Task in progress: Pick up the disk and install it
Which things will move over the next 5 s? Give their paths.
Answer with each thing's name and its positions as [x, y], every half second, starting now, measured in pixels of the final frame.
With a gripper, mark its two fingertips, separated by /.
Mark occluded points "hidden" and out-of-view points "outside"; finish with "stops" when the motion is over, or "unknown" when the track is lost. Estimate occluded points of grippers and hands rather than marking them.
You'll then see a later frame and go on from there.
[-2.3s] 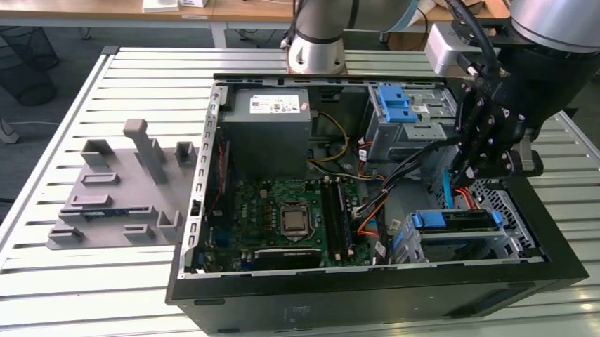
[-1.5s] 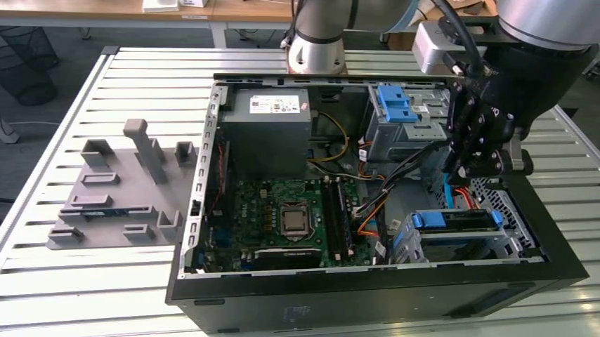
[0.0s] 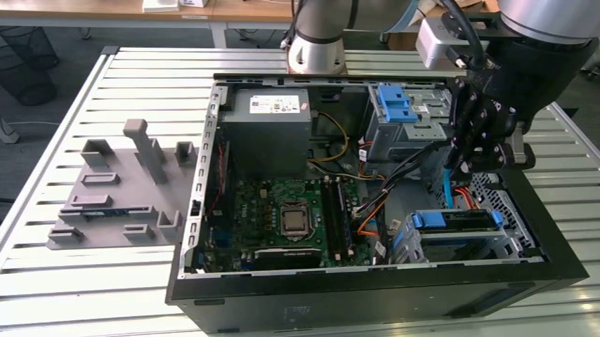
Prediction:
gripper: [453, 168]/[457, 178] [457, 163]/[461, 173] [460, 166]/[464, 176] [459, 171]/[464, 181] [457, 175]/[461, 185] [459, 180]/[460, 184] [460, 188]/[462, 192] [458, 189]/[460, 194] [457, 194]/[459, 198] [456, 199]/[457, 203] [456, 203]/[457, 207]

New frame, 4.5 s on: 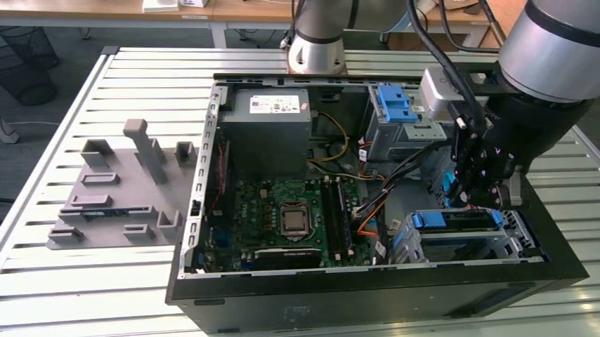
gripper: [456, 199]/[457, 203] [456, 203]/[457, 207] [456, 205]/[457, 210] [457, 206]/[459, 210] [458, 207]/[460, 212] [458, 208]/[459, 213] [457, 210]/[458, 214] [456, 211]/[458, 215] [456, 209]/[458, 215] [460, 203]/[463, 213] [462, 200]/[466, 209]

